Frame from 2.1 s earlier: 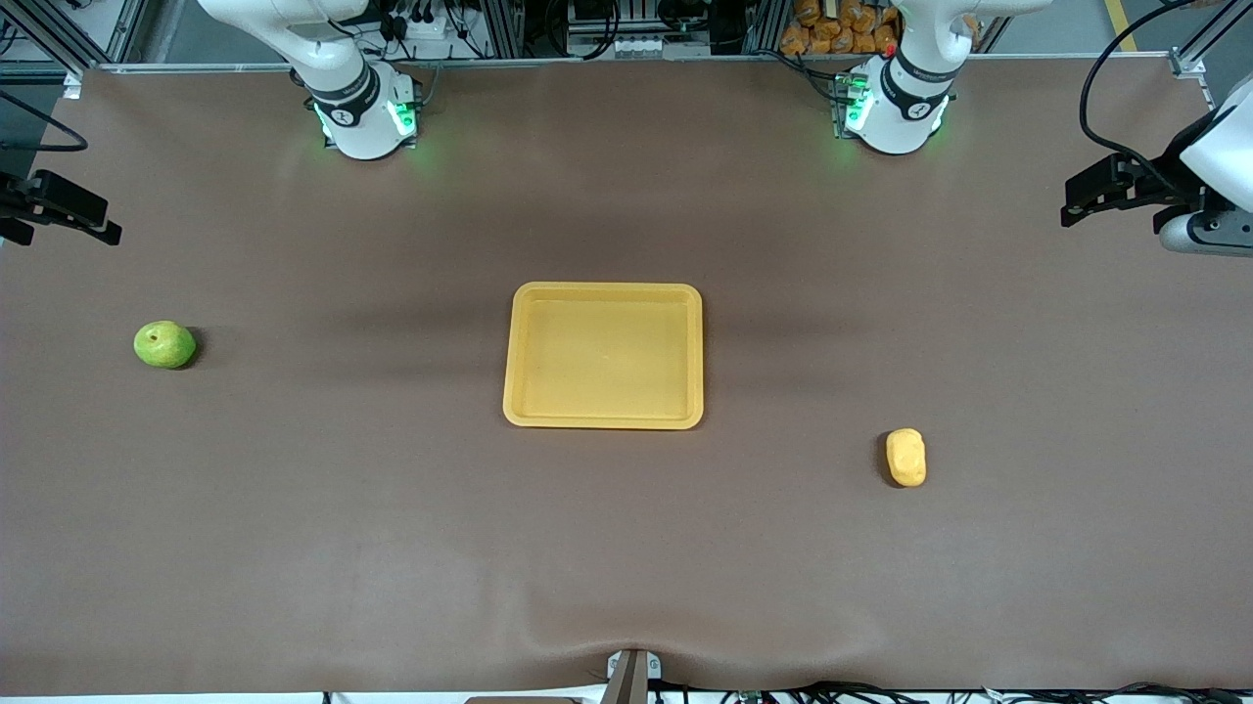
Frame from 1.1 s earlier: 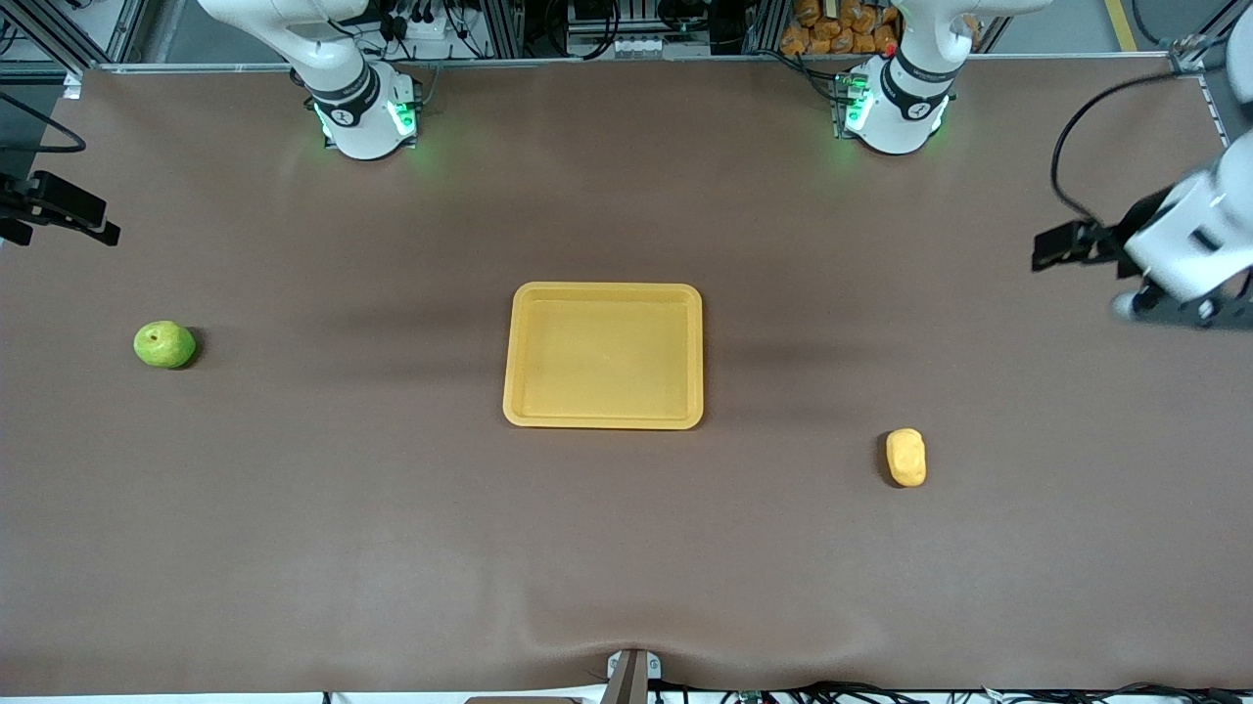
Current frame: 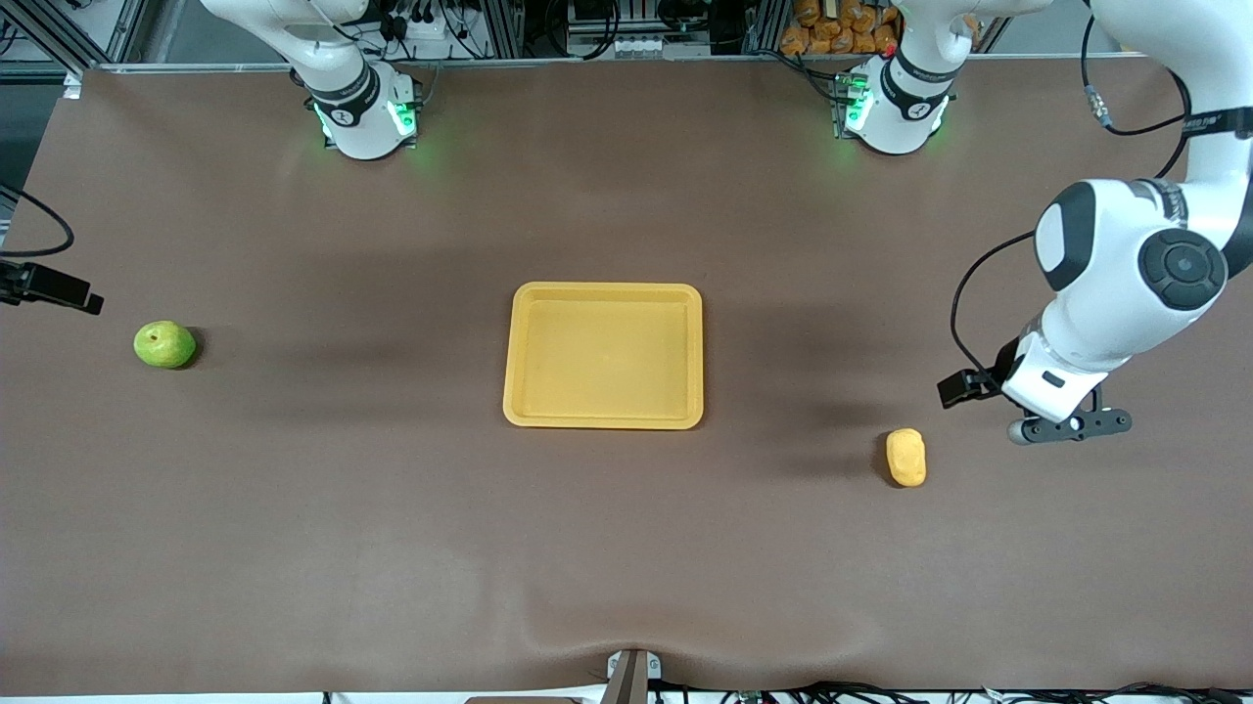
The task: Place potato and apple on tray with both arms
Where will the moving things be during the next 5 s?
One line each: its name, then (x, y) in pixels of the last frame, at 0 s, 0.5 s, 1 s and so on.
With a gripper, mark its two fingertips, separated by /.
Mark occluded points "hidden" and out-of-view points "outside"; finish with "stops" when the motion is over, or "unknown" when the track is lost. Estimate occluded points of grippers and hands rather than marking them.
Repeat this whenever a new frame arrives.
yellow potato: (905, 456) (905, 456) (905, 456) (905, 456) (908, 463) (911, 469) (900, 449) (848, 402) (746, 367) (673, 347) (664, 357)
robot's left gripper: (950, 407)/(1012, 399) (931, 431)/(987, 421) (899, 459)/(950, 442) (890, 465)/(942, 450) (890, 465)/(935, 453) (899, 475)/(930, 466) (897, 461)/(932, 454) (833, 400)/(871, 398) (712, 348)/(749, 346) (656, 350)/(688, 345) (631, 361)/(661, 357)
robot's right gripper: (24, 299)/(98, 307) (38, 318)/(112, 327) (39, 322)/(106, 332) (59, 327)/(120, 334) (77, 338)/(135, 341) (101, 343)/(155, 344) (124, 341)/(175, 341) (125, 343)/(176, 342) (131, 339)/(180, 338) (139, 340)/(183, 339) (120, 353)/(166, 350)

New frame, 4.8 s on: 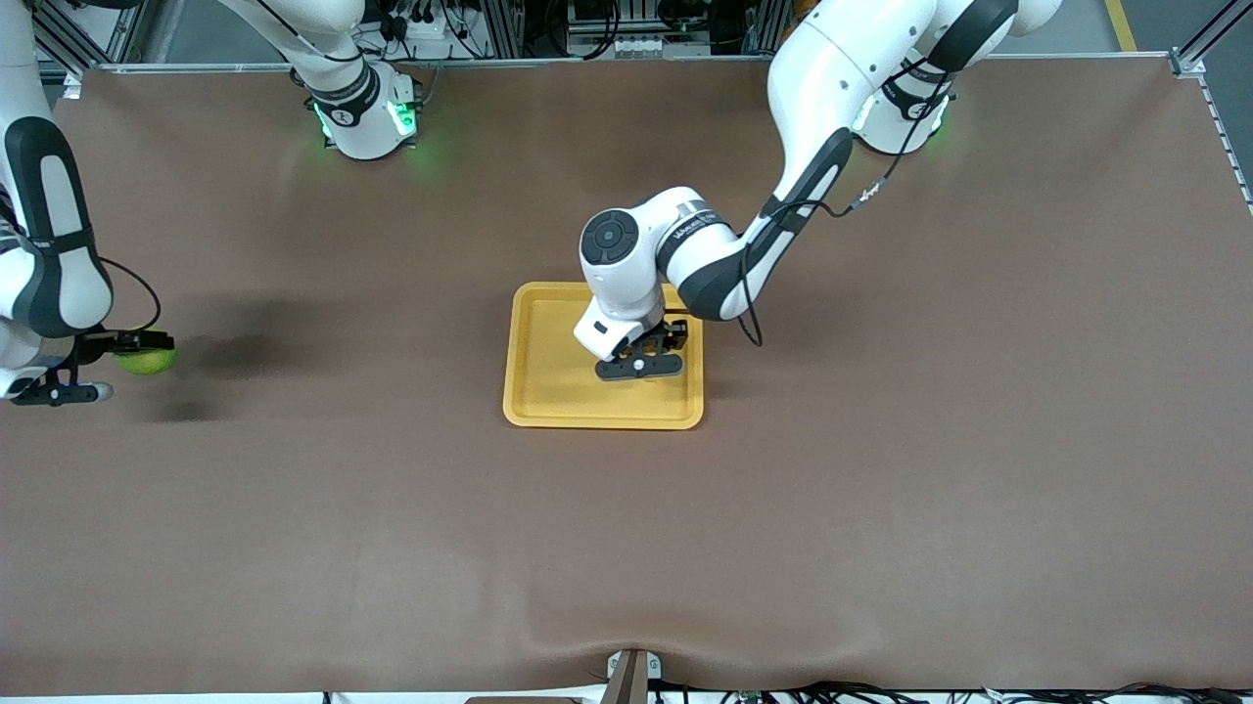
green apple: (143, 352) (151, 368) (182, 364) (218, 356) (262, 352) (344, 346) (425, 341) (482, 343) (535, 346) (544, 345) (546, 344)
robot's left gripper: (634, 358)/(665, 355) (640, 369)/(670, 366) (647, 369)/(680, 365) (638, 372)/(691, 363) (726, 404)/(790, 381) (883, 453)/(950, 428) (1022, 430)/(1095, 418) (1031, 381)/(1106, 374) (1025, 337)/(1103, 335) (1068, 311)/(1150, 315) (1065, 289)/(1145, 296)
robot's right gripper: (122, 345)/(168, 343) (128, 363)/(175, 359) (158, 359)/(206, 357) (194, 350)/(242, 351) (243, 343)/(292, 347) (320, 332)/(371, 341) (405, 327)/(454, 339) (490, 330)/(535, 346) (519, 330)/(561, 347) (528, 332)/(568, 349) (526, 331)/(571, 351)

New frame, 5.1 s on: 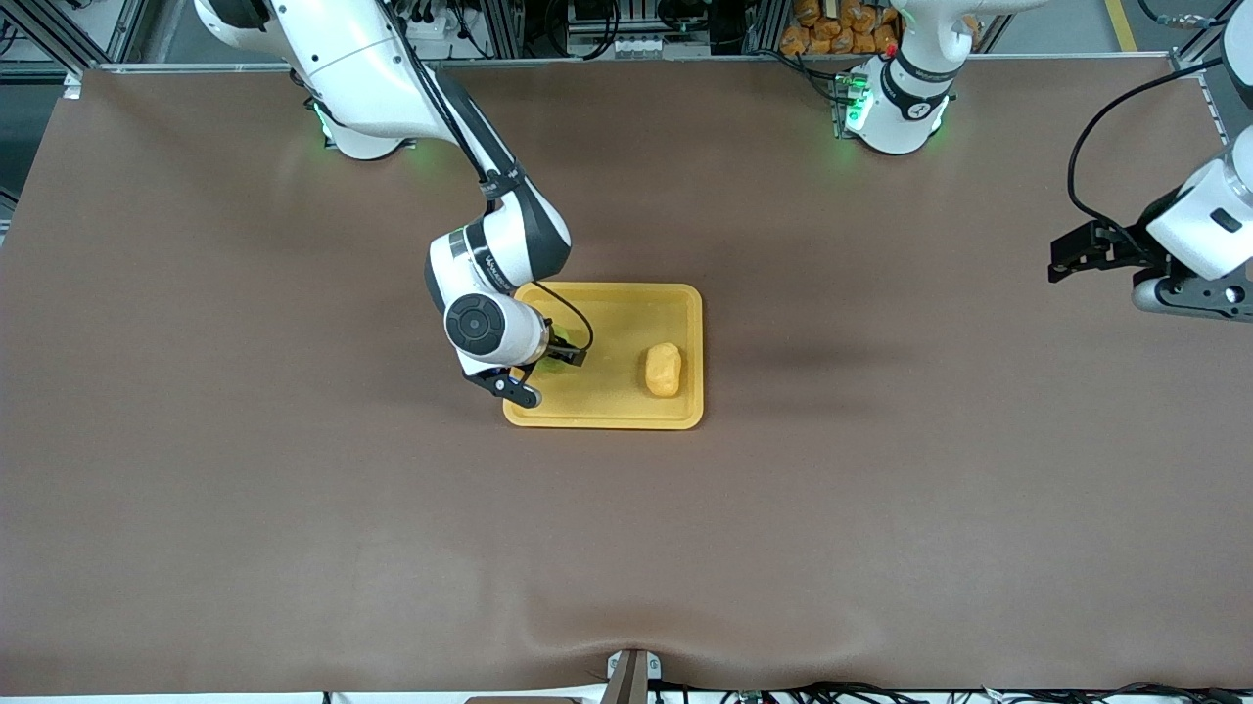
robot's left gripper: (1058, 283)/(1139, 291) (1045, 279)/(1125, 287) (1047, 278)/(1127, 286) (1051, 274)/(1133, 282) (1063, 274)/(1147, 281) (1066, 271)/(1152, 280) (1059, 268)/(1145, 277) (1058, 264)/(1142, 269) stops
robot's right gripper: (527, 331)/(572, 352) (509, 324)/(557, 347) (464, 320)/(517, 346) (397, 323)/(453, 355) (310, 329)/(366, 365) (208, 308)/(266, 343) (97, 279)/(161, 303) (68, 251)/(139, 264) (80, 230)/(157, 239) (58, 235)/(138, 238) unknown

